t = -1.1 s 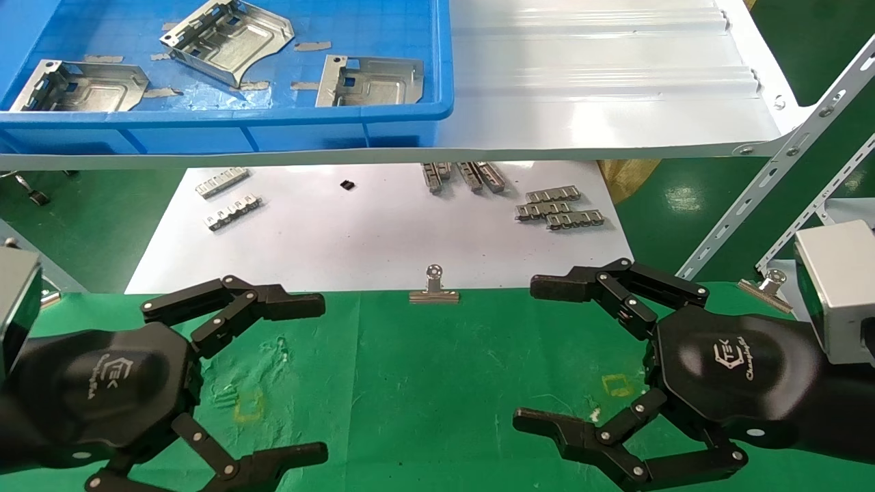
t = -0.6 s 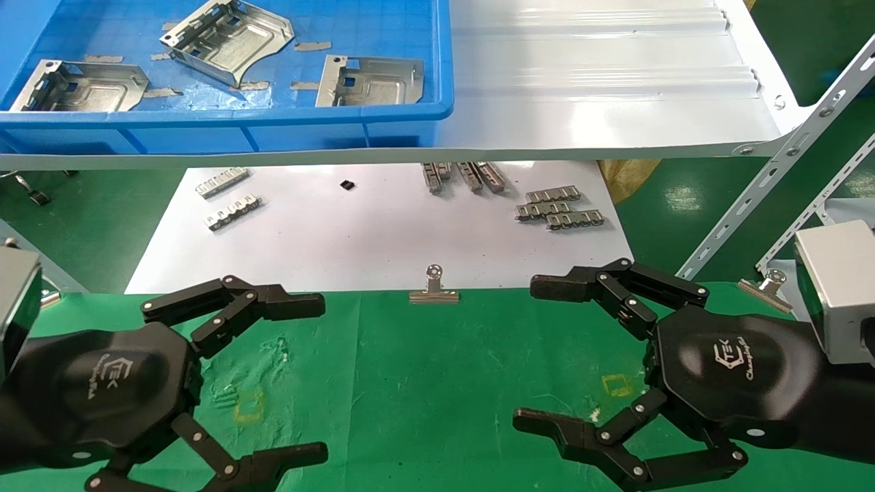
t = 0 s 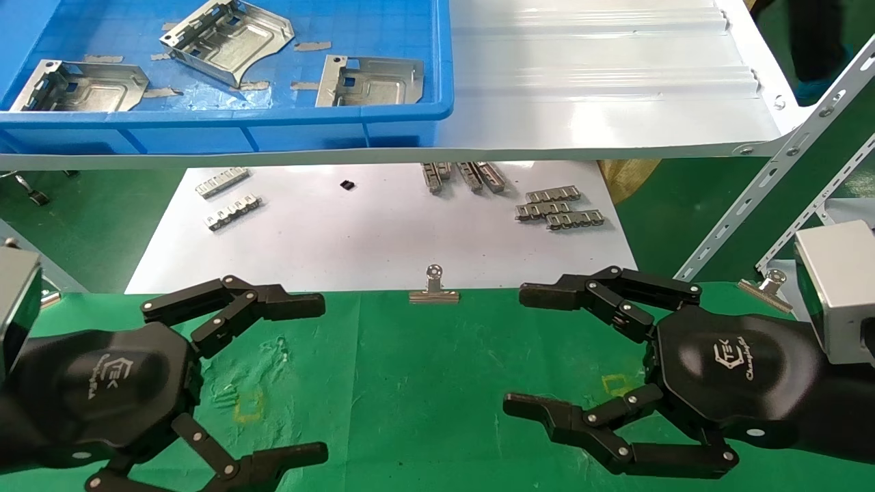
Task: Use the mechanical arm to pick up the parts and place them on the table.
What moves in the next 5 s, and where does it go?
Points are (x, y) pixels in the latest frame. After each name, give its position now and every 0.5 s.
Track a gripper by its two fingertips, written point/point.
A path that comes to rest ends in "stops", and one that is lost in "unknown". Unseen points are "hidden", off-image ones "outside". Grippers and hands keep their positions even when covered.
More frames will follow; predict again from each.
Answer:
stamped metal bracket: (227, 41) (227, 41) (227, 41) (227, 41) (227, 41) (229, 42) (239, 46) (272, 54) (312, 64) (303, 191) (260, 378)
robot's left gripper: (328, 425)/(323, 306) (328, 425)/(323, 306) (339, 264)/(320, 173) (313, 18)/outside (240, 13)/outside (238, 33)/(193, 1) (226, 29)/(200, 12) outside outside (302, 161)/(301, 149) (273, 333)/(275, 323)
robot's right gripper: (563, 391)/(566, 304) (552, 369)/(555, 318) (548, 349)/(549, 335) (548, 344)/(549, 339) (548, 346)/(549, 338) (550, 358)/(551, 327) (558, 382)/(561, 309) (568, 398)/(571, 299) stops

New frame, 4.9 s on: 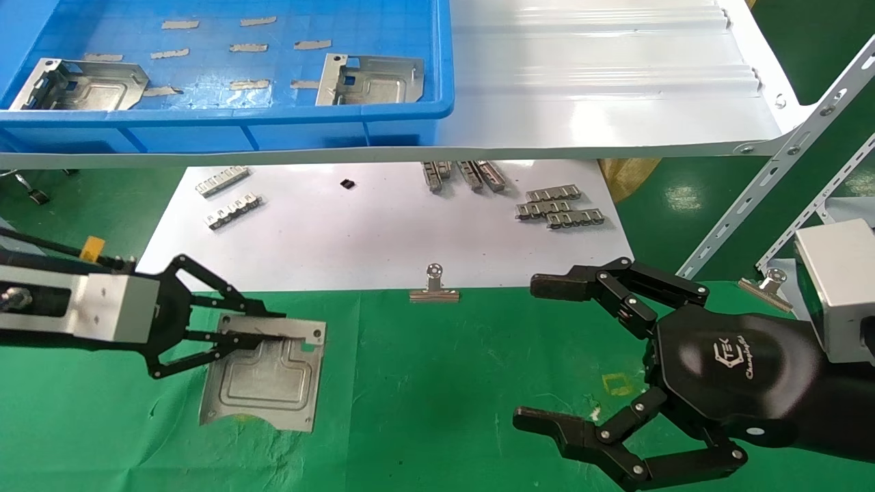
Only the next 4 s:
stamped metal bracket: (264, 372) (242, 405) stops
robot's left gripper: (280, 315)/(281, 305) (257, 362)/(258, 352) (254, 354)/(255, 340) (254, 330)/(251, 297) (275, 338)/(268, 282) (302, 339)/(290, 271) (319, 349)/(306, 269) (327, 391)/(318, 289) (328, 437)/(325, 312)

